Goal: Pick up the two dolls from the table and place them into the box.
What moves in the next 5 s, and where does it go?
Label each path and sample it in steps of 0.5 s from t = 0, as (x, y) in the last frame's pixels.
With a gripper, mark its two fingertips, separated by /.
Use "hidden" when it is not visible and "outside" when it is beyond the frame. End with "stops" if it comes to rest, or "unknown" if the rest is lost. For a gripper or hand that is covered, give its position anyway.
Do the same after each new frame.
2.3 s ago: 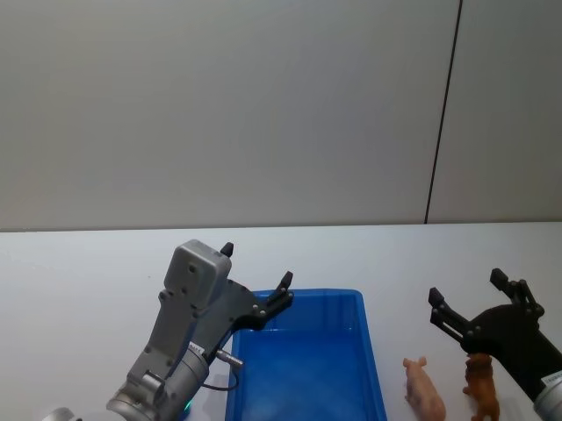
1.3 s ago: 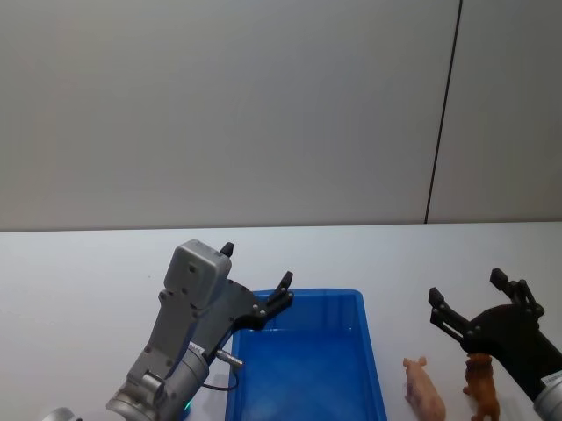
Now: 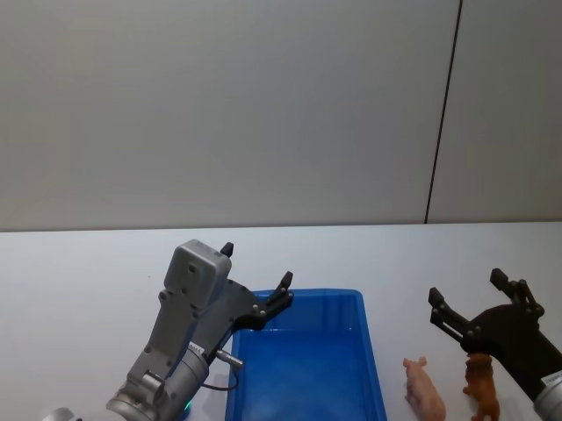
brown toy lion: (482, 387) (482, 387) (482, 387) (482, 387) (482, 387) (483, 386) (484, 384) (466, 360) (443, 330) (402, 306) (318, 352)
robot's right gripper: (432, 294)/(490, 274) (433, 294)/(491, 274) (442, 305)/(500, 289) (458, 334)/(517, 322) (464, 365)/(524, 354) (464, 390)/(520, 379) (470, 399)/(500, 393) (475, 389)/(493, 386) (456, 347)/(474, 342) (398, 325)/(414, 318) (318, 336)/(339, 324)

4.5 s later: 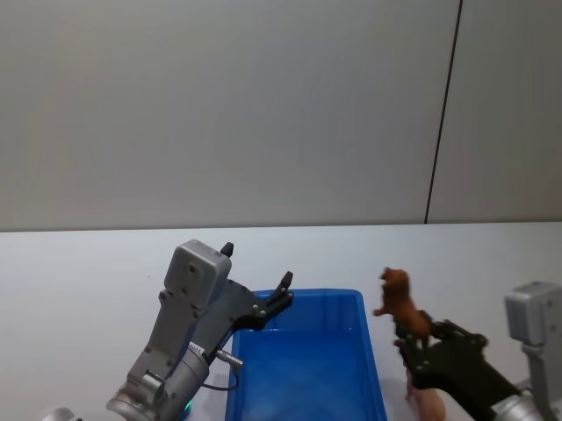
brown toy lion: (402, 306) (318, 352) (290, 380) (294, 387) stops
pink toy pig: (424, 392) (424, 392) (424, 392) (424, 392) (424, 392) (424, 392) (424, 391) (425, 389) (426, 381) (415, 341) (375, 315)
robot's right gripper: (398, 325)/(414, 318) (318, 336)/(339, 324) (294, 342)/(336, 317) (331, 331)/(383, 306) (382, 343)/(437, 322) (406, 369)/(462, 352) (406, 395)/(460, 378) (407, 403)/(441, 391) (415, 396)/(436, 389) (409, 351)/(430, 344) (363, 323)/(383, 315)

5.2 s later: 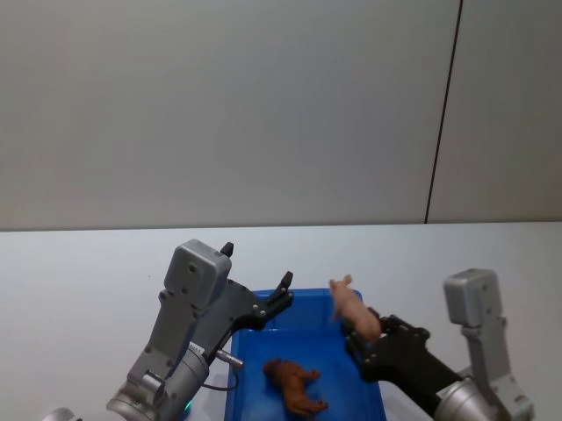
pink toy pig: (354, 310) (337, 368) stops
robot's left gripper: (228, 247)/(284, 275) (228, 247)/(284, 275) (228, 247)/(284, 275) (228, 247)/(284, 275) (225, 249)/(281, 276) (182, 270)/(240, 292) (143, 305)/(200, 324) (131, 333)/(187, 350) (137, 348)/(190, 365) (146, 363)/(191, 376) (159, 373)/(179, 378)
robot's right gripper: (345, 324)/(364, 315) (311, 334)/(348, 316) (332, 325)/(384, 301) (386, 322)/(443, 304) (408, 323)/(467, 307) (414, 323)/(474, 308) stops

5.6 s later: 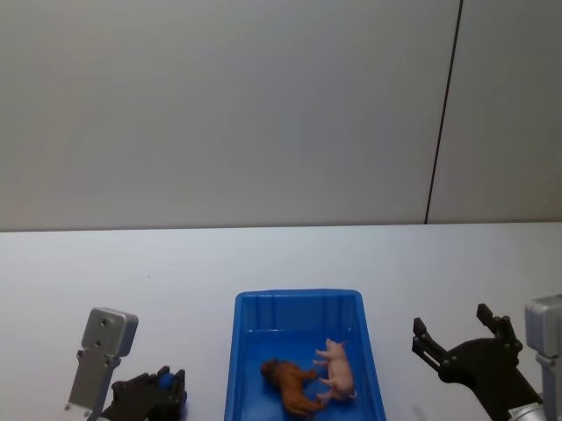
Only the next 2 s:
blue toy duck: (169, 396) (183, 354) (213, 320) (255, 366) (270, 400)
robot's left gripper: (166, 372)/(176, 375) (178, 331)/(187, 334) (213, 295)/(222, 299) (257, 278)/(275, 291) (289, 269)/(326, 303)

